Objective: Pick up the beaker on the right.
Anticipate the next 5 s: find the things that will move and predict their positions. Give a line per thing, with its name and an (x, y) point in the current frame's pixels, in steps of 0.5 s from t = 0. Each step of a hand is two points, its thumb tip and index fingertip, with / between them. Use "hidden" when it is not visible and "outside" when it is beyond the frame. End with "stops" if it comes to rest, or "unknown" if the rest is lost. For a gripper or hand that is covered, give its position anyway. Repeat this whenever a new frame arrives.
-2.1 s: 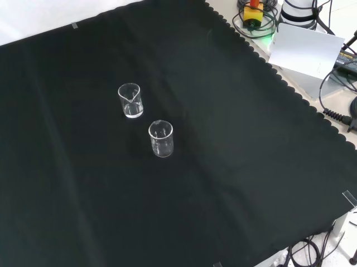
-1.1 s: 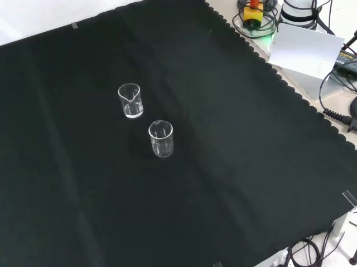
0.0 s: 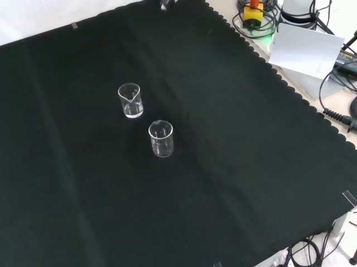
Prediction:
white and black robot hand: (163, 8)/(126, 0) (156, 26)/(117, 17) (148, 42)/(108, 35) (140, 59)/(102, 54) (141, 71)/(102, 69) (144, 76)/(105, 76) (146, 81)/(108, 81) (146, 85)/(110, 87) (145, 88)/(110, 90) (146, 90)/(110, 92) (146, 93)/(111, 95)

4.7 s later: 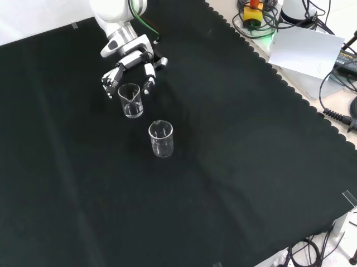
white and black robot hand: (146, 92)/(110, 93) (146, 94)/(111, 96) (145, 96)/(111, 99) (144, 97)/(110, 99) (144, 98)/(110, 100) (146, 99)/(112, 100) (146, 100)/(112, 99) (145, 100)/(111, 99) (144, 102)/(112, 100) (146, 104)/(117, 102) (147, 102)/(118, 100)

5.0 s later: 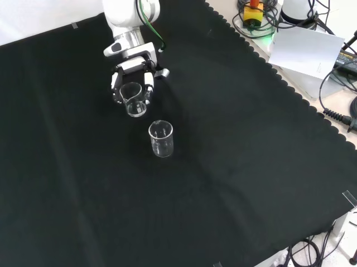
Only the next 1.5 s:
glass beaker with clear liquid: (133, 100) (131, 89) (133, 82) (137, 81)
white and black robot hand: (147, 102)/(118, 100) (146, 91)/(115, 91) (149, 83)/(117, 84) (155, 82)/(121, 84)

